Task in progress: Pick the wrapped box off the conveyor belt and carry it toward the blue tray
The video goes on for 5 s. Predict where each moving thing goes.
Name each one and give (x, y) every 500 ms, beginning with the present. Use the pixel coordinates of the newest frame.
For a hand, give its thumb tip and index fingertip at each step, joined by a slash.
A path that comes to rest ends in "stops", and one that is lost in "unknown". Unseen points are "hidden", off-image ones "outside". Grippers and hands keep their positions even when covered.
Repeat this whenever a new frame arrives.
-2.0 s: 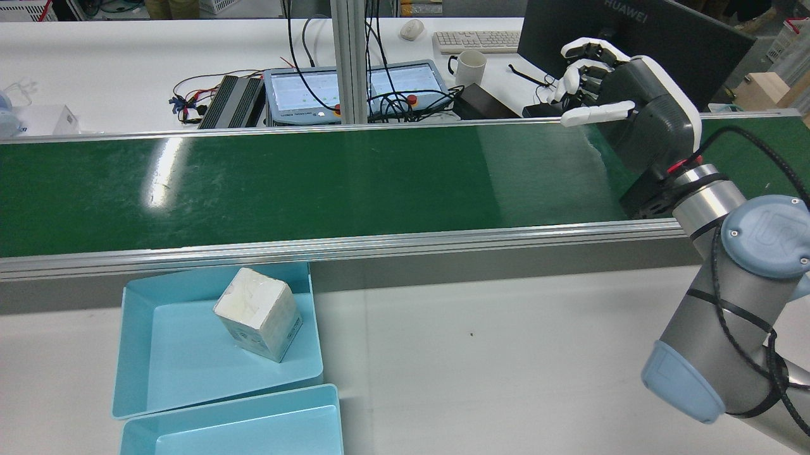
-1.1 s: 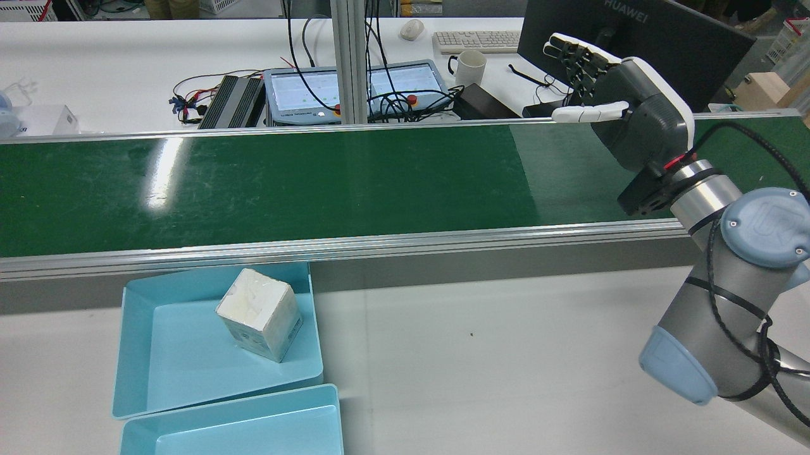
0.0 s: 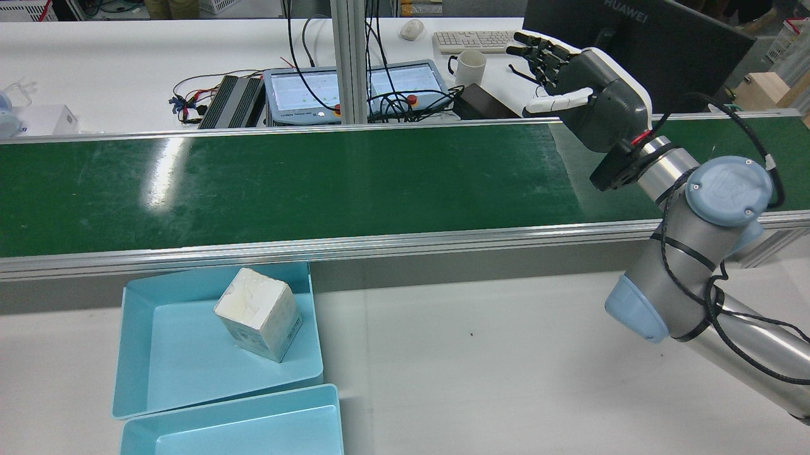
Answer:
plastic-wrapped white box: hidden hidden hidden hidden (3, 177) (15, 172) (28, 167) (45, 164) (66, 162) (93, 160) (119, 159)
five-fingered robot hand: (525, 109)/(515, 35) (519, 102)/(505, 24) (509, 109)/(499, 34) (502, 114)/(493, 41) (498, 119)/(489, 45) (498, 120)/(488, 46) (498, 121)/(487, 47) (497, 122)/(487, 47) (491, 125)/(482, 52) (488, 131)/(478, 58) (481, 129)/(472, 56)

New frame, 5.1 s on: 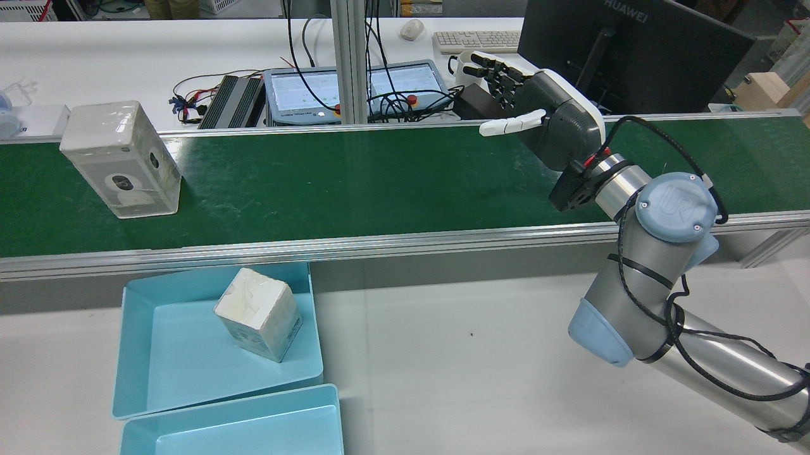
plastic-wrapped white box: (123, 159) (148, 157) (174, 157) (199, 155) (225, 153) (250, 152) (276, 151) (302, 150) (327, 150) (352, 149) (376, 148)
five-fingered robot hand: (480, 129)/(471, 56) (467, 133)/(460, 62) (442, 144)/(438, 72) (442, 147)/(437, 74) (440, 151)/(432, 78) (433, 159)/(424, 86) (428, 163)/(421, 91) (425, 163)/(420, 92) (423, 163)/(419, 92) stops

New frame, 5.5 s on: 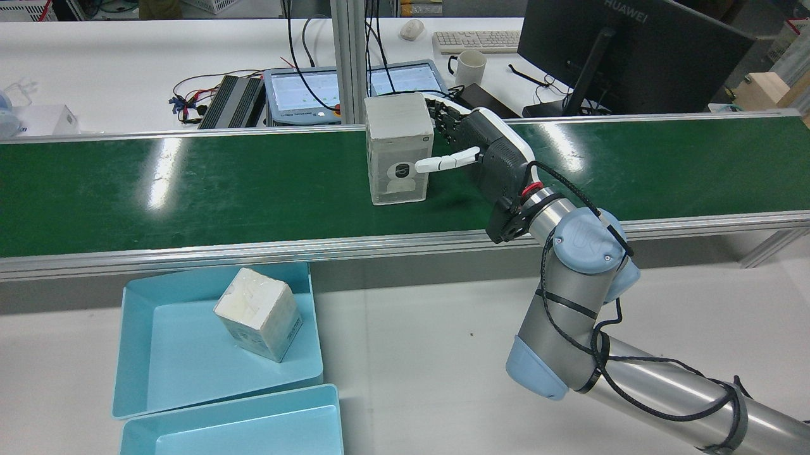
plastic-wrapped white box: (399, 147) (412, 149) (398, 154) (317, 185) (250, 290) (238, 324) (237, 321) (236, 318) (240, 323) (287, 408) (311, 452)
five-fingered robot hand: (415, 167)/(413, 96) (400, 173)/(408, 111) (385, 176)/(396, 113) (308, 197)/(327, 131) (238, 310)/(251, 218) (233, 365)/(239, 257) (221, 360)/(228, 242) (210, 355)/(216, 226) (203, 343)/(209, 207) (234, 272)/(234, 152) (249, 235)/(247, 124)

